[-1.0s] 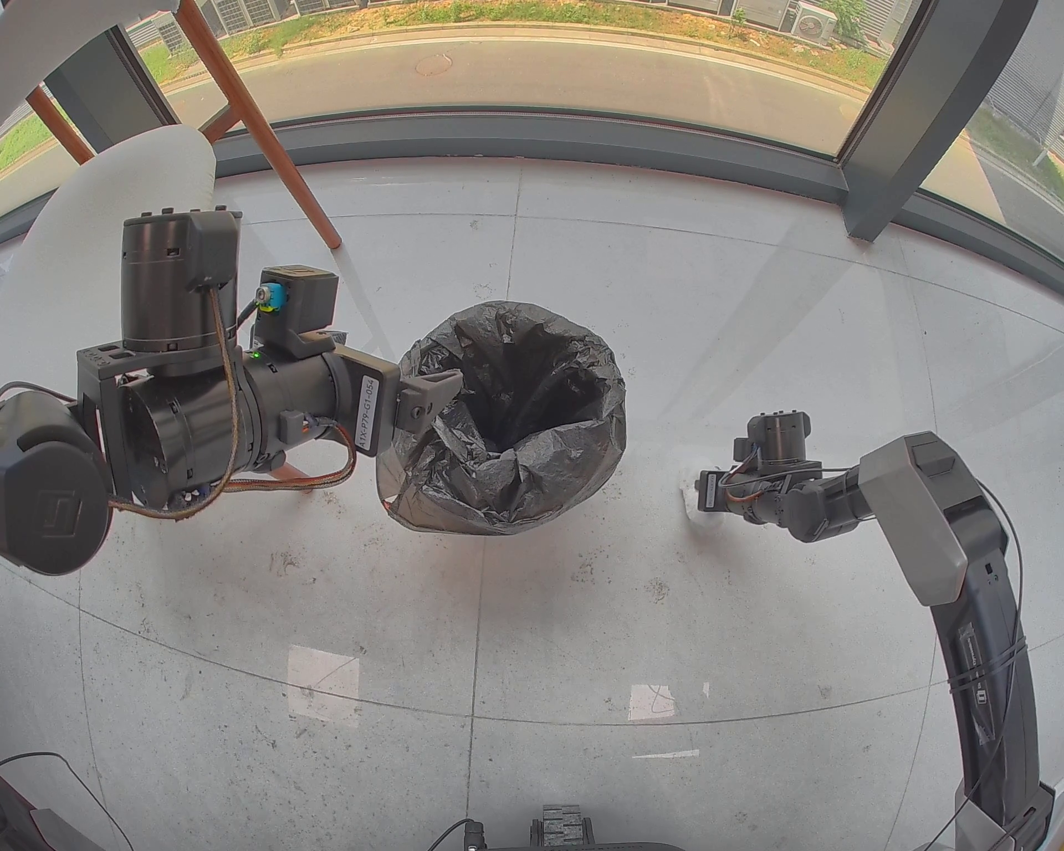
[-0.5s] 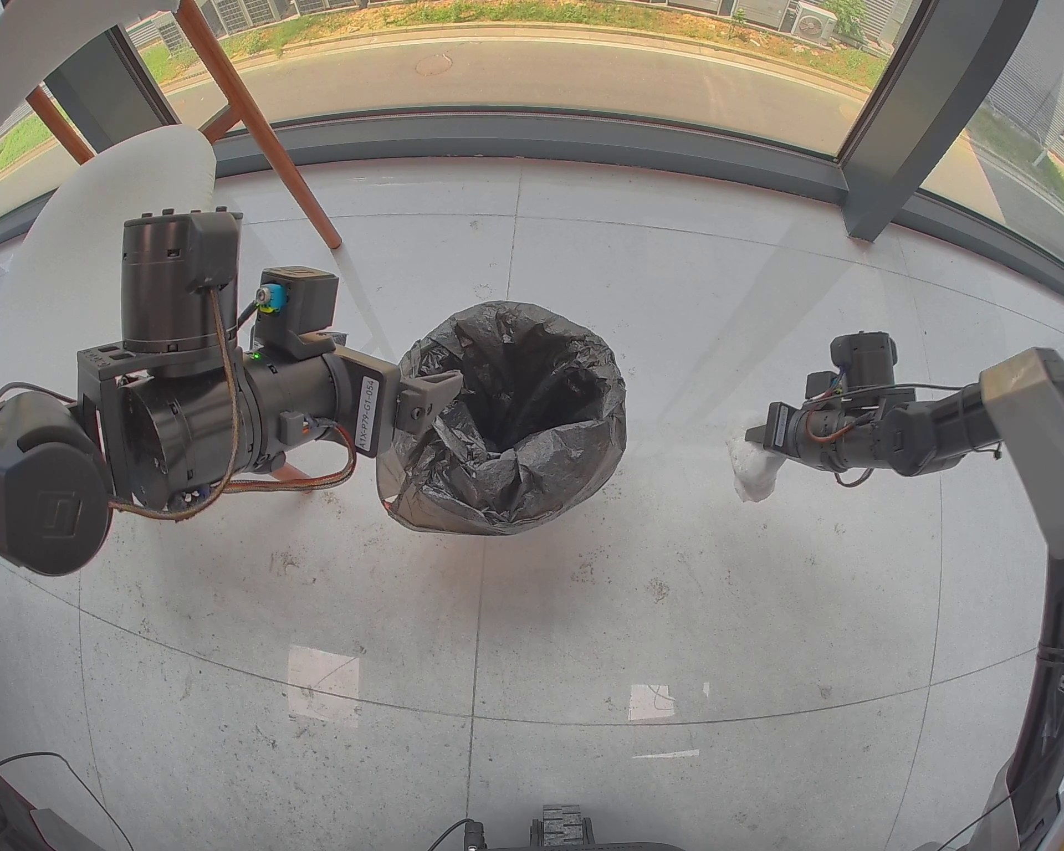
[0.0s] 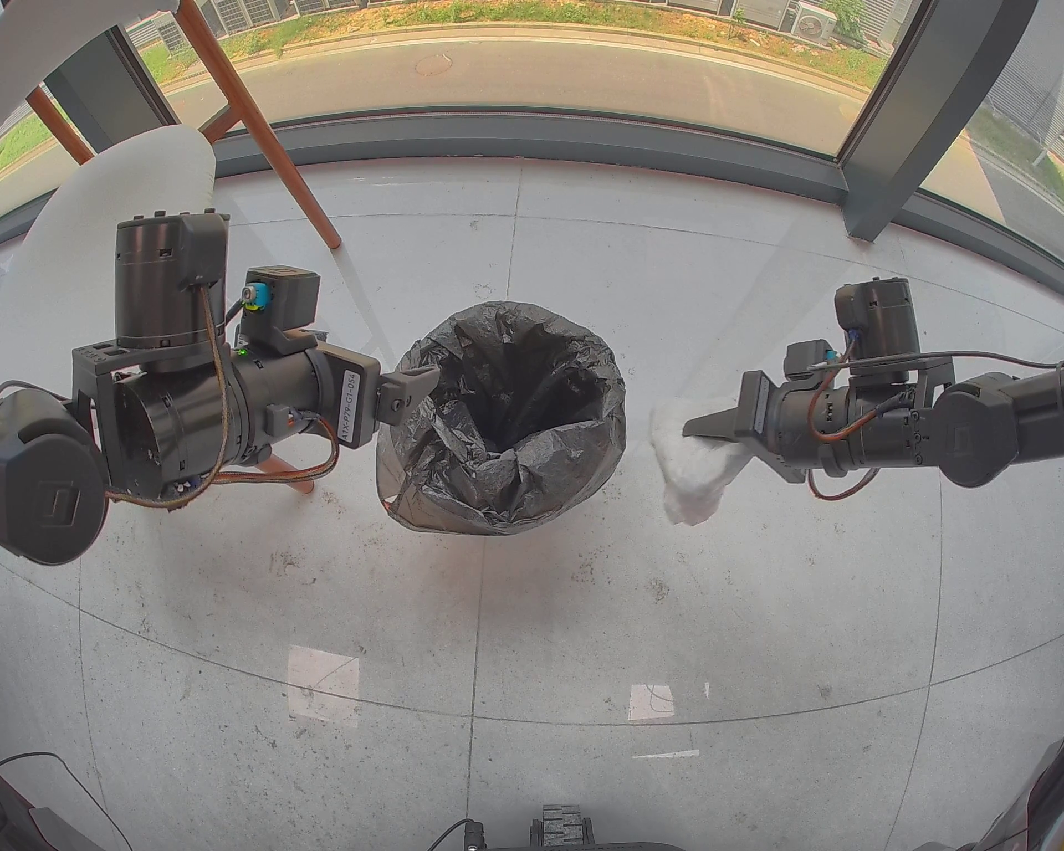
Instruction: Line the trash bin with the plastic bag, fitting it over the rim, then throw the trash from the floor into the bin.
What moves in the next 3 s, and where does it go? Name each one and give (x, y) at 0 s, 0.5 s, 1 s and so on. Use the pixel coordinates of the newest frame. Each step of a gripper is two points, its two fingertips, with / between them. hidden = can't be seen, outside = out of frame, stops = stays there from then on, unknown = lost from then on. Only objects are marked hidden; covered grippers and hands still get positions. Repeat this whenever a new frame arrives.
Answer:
white crumpled tissue: (697, 459) (586, 406) (528, 424) (519, 450) stops
robot's left gripper: (324, 342)/(429, 374) (250, 323)/(347, 339) (226, 337)/(320, 351) (182, 392)/(275, 410) (31, 486)/(112, 494) outside/(58, 677) (19, 714)/(84, 732)
robot's right gripper: (680, 436)/(688, 441) (558, 386)/(567, 391) (500, 347)/(559, 383) (615, 317)/(680, 372) (851, 397)/(901, 445) (994, 523)/(1034, 539) (988, 687)/(1041, 658)

